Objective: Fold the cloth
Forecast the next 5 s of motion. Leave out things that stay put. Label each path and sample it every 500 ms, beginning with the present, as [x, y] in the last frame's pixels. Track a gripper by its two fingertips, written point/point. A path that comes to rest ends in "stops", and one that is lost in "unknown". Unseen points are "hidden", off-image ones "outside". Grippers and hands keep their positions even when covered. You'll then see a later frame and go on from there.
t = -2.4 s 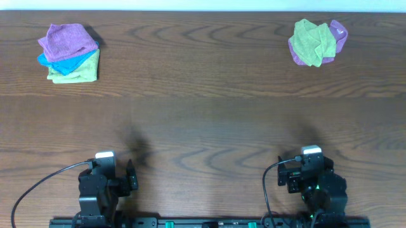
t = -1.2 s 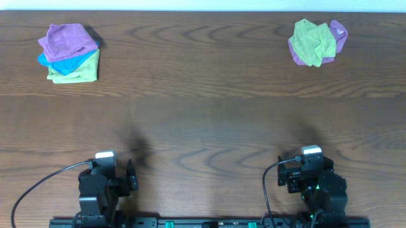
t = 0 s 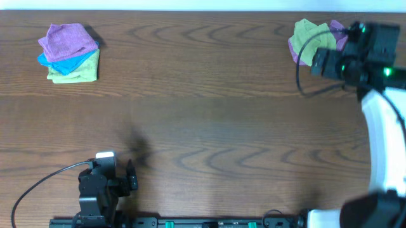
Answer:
green cloth: [313, 42] [313, 42] [313, 42] [312, 42] [311, 43] [306, 50] [280, 63] [249, 76] [244, 122] [228, 98] [229, 94]
robot's right gripper: [315, 55]/[350, 62] [323, 30]/[352, 38] [320, 18]/[347, 26] [312, 36]/[330, 44] [318, 45]/[318, 45] [314, 38]/[314, 38] [266, 66]/[266, 66] [246, 70]/[246, 70] [243, 101]/[243, 101] [224, 78]/[224, 78] [240, 46]/[268, 43]

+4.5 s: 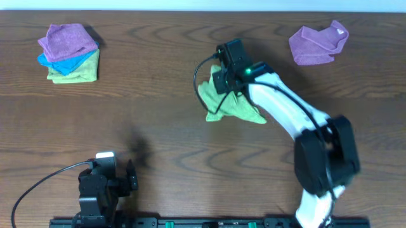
green cloth: [228, 98] [229, 94] [229, 91] [230, 87] [230, 87] [230, 87] [230, 87] [238, 91] [248, 93] [252, 93] [252, 93]
robot's left gripper: [99, 164]/[130, 161] [99, 164]/[130, 161] [119, 158]/[148, 162] [125, 155]/[153, 158] [129, 156]/[154, 154] [131, 159]/[154, 157] [131, 162]/[155, 159] [137, 165]/[158, 159] [146, 164]/[162, 153] [162, 150]/[178, 140] [193, 121]/[214, 109]
robot's right gripper: [224, 78]/[224, 78] [240, 46]/[268, 43] [251, 65]/[284, 66] [255, 98]/[279, 105] [250, 105]/[266, 111] [247, 102]/[261, 107] [251, 107]/[255, 108] [263, 112]/[263, 112] [284, 97]/[284, 97] [279, 95]/[297, 100] [288, 101]/[307, 110]

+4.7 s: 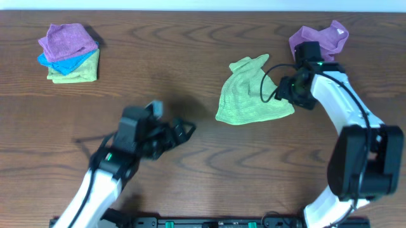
green cloth: [252, 93] [252, 93] [252, 93] [252, 93] [253, 93] [251, 94] [242, 95] [235, 95] [230, 95] [219, 96] [219, 107]
robot's left gripper: [177, 135]/[196, 124] [202, 115]/[222, 103] [213, 122]/[234, 112] [210, 118]/[231, 107] [218, 113]/[233, 103] [225, 112]/[226, 112] [208, 105]/[208, 104] [195, 104]/[195, 104] [192, 103]/[193, 103] [175, 114]/[175, 114] [164, 127]/[164, 127]
robot's right gripper: [281, 96]/[300, 103] [289, 101]/[307, 111] [288, 100]/[305, 111] [287, 100]/[304, 111] [287, 102]/[304, 112] [287, 103]/[305, 113] [283, 123]/[301, 132] [268, 113]/[281, 121] [258, 118]/[258, 118] [249, 123]/[249, 123] [256, 130]/[256, 130]

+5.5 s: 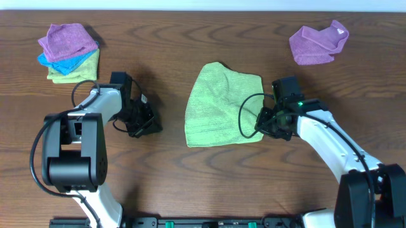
green cloth: [223, 108] [223, 108] [223, 108] [227, 105] [217, 90] [216, 95] [216, 95] [218, 94] [221, 97] [217, 83] [214, 65]
robot's left gripper: [162, 129]/[162, 129] [180, 141]/[188, 136] [185, 144]/[204, 132] [203, 137]/[203, 137] [174, 116]/[174, 116] [165, 125]/[169, 121] [168, 129]/[181, 117] [189, 126]/[189, 125] [189, 129]/[190, 128] [192, 90]/[193, 90] [176, 49]/[176, 49]
robot's right gripper: [262, 128]/[262, 128] [261, 127]/[261, 127] [261, 127]/[261, 127] [260, 127]/[260, 127] [247, 101]/[247, 101] [246, 108]/[246, 108] [244, 108]/[244, 108] [243, 109]/[243, 109] [246, 114]/[246, 114] [241, 79]/[241, 79] [232, 50]/[232, 50]

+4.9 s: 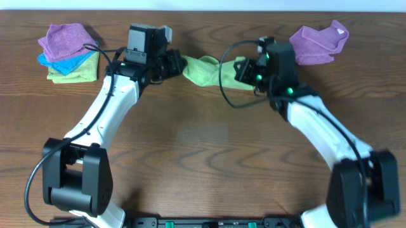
green cloth: [217, 73] [207, 45] [206, 28] [207, 50] [211, 67] [213, 81] [213, 96] [213, 112] [212, 117] [211, 117] [211, 108]
robot's left gripper: [183, 60]/[184, 59] [168, 27]/[168, 27] [168, 21]/[169, 21] [170, 53]/[171, 53] [178, 80]/[179, 80] [180, 111]/[180, 111] [181, 138]/[181, 138] [180, 148]/[180, 148] [179, 157]/[179, 157] [179, 156]/[180, 156] [180, 137]/[181, 137]
robot's right gripper: [234, 61]/[234, 61] [235, 24]/[235, 24] [245, 14]/[245, 14] [243, 44]/[243, 44] [249, 73]/[249, 73] [252, 96]/[252, 96] [251, 127]/[251, 127] [251, 139]/[251, 139] [250, 145]/[250, 145] [251, 143]/[251, 143] [254, 121]/[254, 121]

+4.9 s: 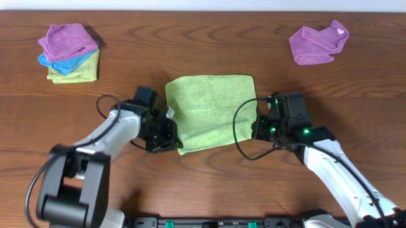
green cloth: [211, 111] [212, 99] [211, 95] [210, 92] [209, 89] stops
robot's left gripper: [181, 144]/[182, 144] [179, 113]/[180, 113] [177, 99]/[178, 98] [173, 83]/[173, 83] [176, 79]/[176, 79] [166, 82]/[171, 79] [154, 78]/[176, 68] [171, 74]/[174, 73] [176, 82]/[177, 81] [174, 87]/[175, 87] [174, 88]/[174, 87]
robot's right gripper: [254, 125]/[254, 125] [254, 104]/[254, 104] [250, 94]/[250, 94] [246, 84]/[246, 84] [248, 81]/[248, 81] [247, 82]/[258, 85] [248, 81]/[262, 85] [250, 83]/[266, 89] [247, 87]/[264, 97] [243, 91]/[257, 102] [242, 92]/[255, 103]

